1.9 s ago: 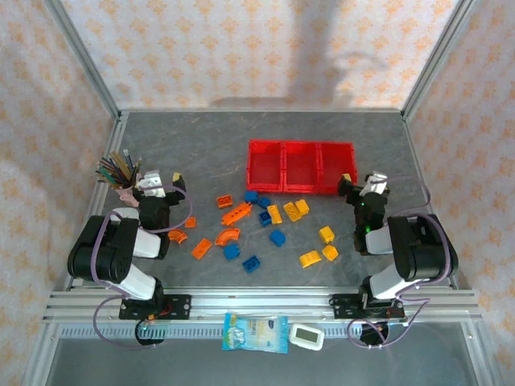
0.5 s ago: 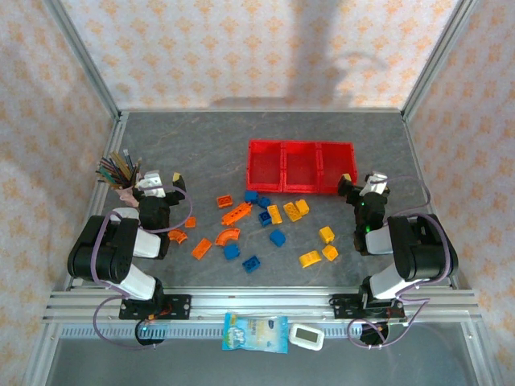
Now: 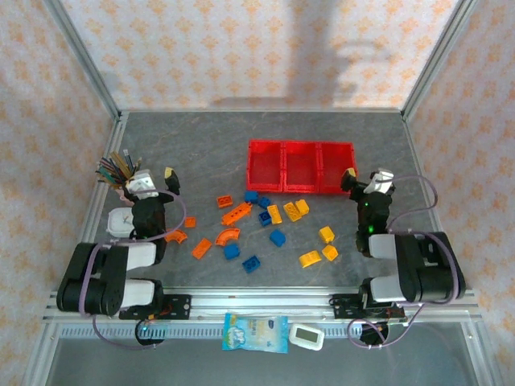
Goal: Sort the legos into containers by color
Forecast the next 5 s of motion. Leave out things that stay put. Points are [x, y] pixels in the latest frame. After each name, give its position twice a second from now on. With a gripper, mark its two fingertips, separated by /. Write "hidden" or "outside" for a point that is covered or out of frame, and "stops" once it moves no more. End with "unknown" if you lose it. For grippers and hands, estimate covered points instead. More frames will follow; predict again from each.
small yellow lego brick: [302, 207] [302, 207] [302, 207] [302, 207] hidden hidden [304, 209] [307, 210] [310, 207] [287, 175] [269, 160]
left gripper: [129, 177]/[168, 170] [125, 175]/[156, 165] [159, 186]/[188, 179] [193, 197]/[219, 192] [213, 203]/[238, 199] [224, 205]/[249, 201] [230, 206]/[255, 202] [229, 205]/[255, 201] [226, 202]/[253, 198] [216, 191]/[243, 185] [208, 185]/[235, 178]
right gripper: [351, 170]/[384, 173] [360, 160]/[394, 169] [334, 178]/[361, 185] [308, 196]/[329, 202] [296, 205]/[315, 209] [292, 207]/[312, 210] [294, 209]/[311, 211] [301, 211]/[314, 212] [304, 209]/[317, 210] [281, 176]/[293, 176] [264, 161]/[275, 161]

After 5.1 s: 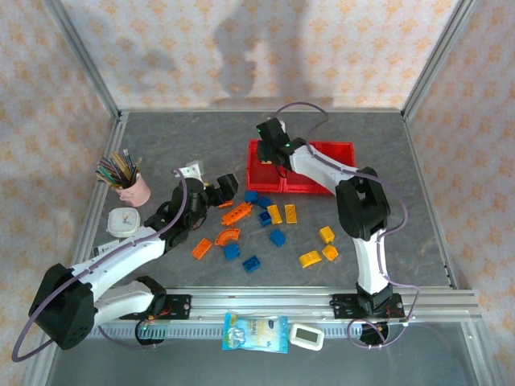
long yellow lego brick: [291, 213] [291, 213] [291, 213] [291, 213] [291, 213] [291, 213] [292, 208] [284, 183] [265, 161] [267, 163] [269, 164]
left gripper: [207, 184]/[234, 177] [207, 184]/[234, 176] [213, 187]/[240, 180] [232, 200]/[257, 196] [238, 204]/[263, 201] [238, 203]/[262, 200] [235, 202]/[259, 198] [218, 193]/[245, 187] [206, 186]/[233, 178] [210, 187]/[238, 180] [215, 189]/[242, 182]
right gripper: [261, 159]/[272, 159] [255, 157]/[273, 159] [266, 168]/[286, 171] [279, 203]/[299, 206] [281, 216]/[300, 217] [286, 216]/[299, 217] [287, 211]/[299, 211] [279, 185]/[291, 185] [261, 165]/[273, 165] [265, 175]/[280, 177] [270, 186]/[287, 188]

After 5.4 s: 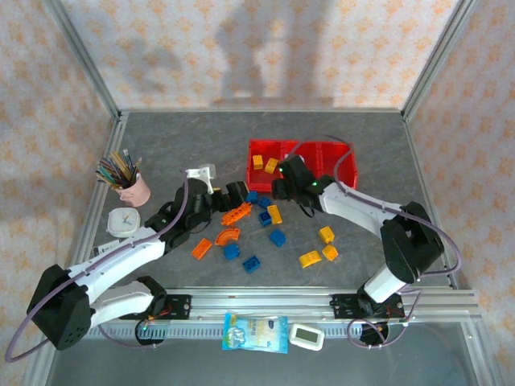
long yellow lego brick: [274, 214] hidden hidden hidden hidden hidden hidden hidden [265, 172] [267, 176] [269, 178]
small blue lego brick: [265, 219] [261, 219] [257, 219] stops
left gripper: [218, 190]/[245, 184] [219, 194]/[246, 189] [221, 199]/[247, 194] [222, 203]/[247, 199] [222, 203]/[248, 199] [223, 203]/[248, 199] [221, 202]/[247, 198] [214, 194]/[241, 188] [208, 188]/[235, 180] [208, 188]/[235, 180] [214, 190]/[241, 183]
right gripper: [274, 195]/[293, 198] [269, 203]/[289, 205] [264, 212]/[285, 213] [260, 220]/[282, 220] [265, 220]/[283, 220] [269, 220]/[284, 220] [271, 216]/[283, 215] [264, 191]/[276, 191] [257, 171]/[271, 171] [254, 169]/[275, 172] [271, 181]/[292, 184]

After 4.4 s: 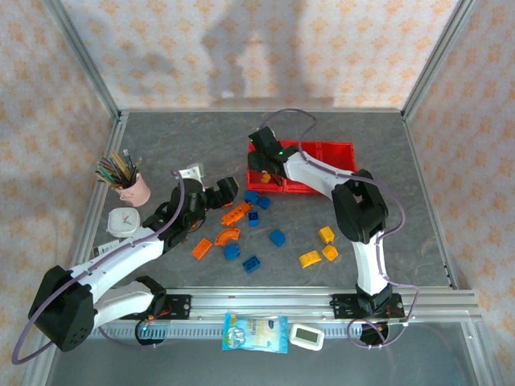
small yellow lego brick: [327, 235] [327, 235] [326, 235] [324, 235] [323, 235] [320, 235] hidden hidden hidden [257, 172] [257, 172]
left gripper: [207, 188]/[234, 180] [212, 189]/[239, 182] [225, 195]/[251, 190] [238, 201]/[263, 198] [248, 206]/[272, 205] [248, 206]/[272, 204] [244, 203]/[268, 201] [226, 196]/[253, 191] [210, 194]/[237, 187] [212, 195]/[239, 189] [226, 201]/[252, 197]
right gripper: [250, 166]/[272, 170] [269, 177]/[289, 180] [282, 196]/[302, 200] [295, 216]/[316, 220] [306, 232]/[326, 237] [308, 233]/[323, 235] [295, 214]/[309, 217] [266, 184]/[279, 185] [252, 168]/[267, 169] [257, 169]/[276, 171] [284, 193]/[302, 197]

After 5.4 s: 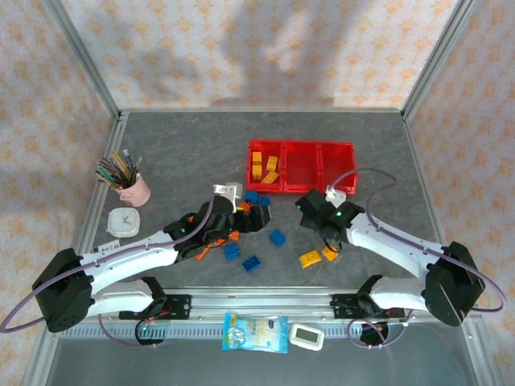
small yellow lego brick: [330, 253] [330, 253] hidden hidden hidden hidden hidden hidden [266, 168] stops
left gripper: [244, 208]/[270, 209] [243, 208]/[269, 209] [242, 208]/[268, 208] [241, 207]/[267, 206] [241, 207]/[267, 206] [241, 207]/[267, 206] [230, 202]/[257, 200] [220, 198]/[248, 194] [212, 196]/[240, 190] [216, 199]/[243, 194] [227, 206]/[254, 204]
right gripper: [303, 224]/[320, 230] [309, 244]/[328, 250] [310, 249]/[329, 255] [312, 248]/[330, 254] [316, 251]/[332, 255] [318, 252]/[331, 255] [300, 223]/[313, 227] [282, 196]/[296, 200] [264, 172]/[280, 175] [265, 185]/[283, 189] [280, 224]/[299, 228]

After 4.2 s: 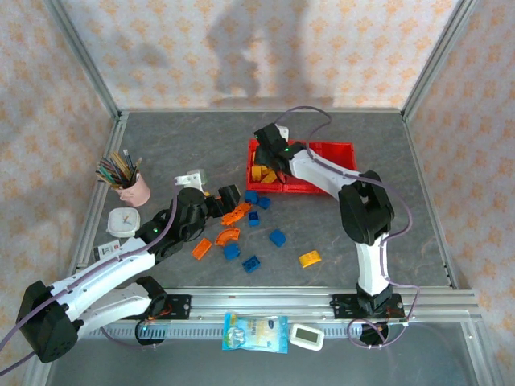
left gripper: [209, 195]/[237, 188] [220, 202]/[247, 198] [231, 209]/[258, 208] [235, 213]/[262, 212] [233, 212]/[259, 210] [228, 209]/[254, 206] [222, 205]/[249, 201] [216, 202]/[244, 197] [211, 198]/[240, 192] [212, 197]/[240, 192] [216, 200]/[244, 196]
right gripper: [257, 162]/[274, 165] [271, 201]/[289, 204] [286, 239]/[305, 244] [290, 255]/[309, 261] [290, 255]/[304, 260] [287, 242]/[299, 246] [283, 221]/[295, 224] [278, 200]/[291, 203] [258, 168]/[271, 169] [256, 168]/[275, 170] [262, 198]/[281, 200]

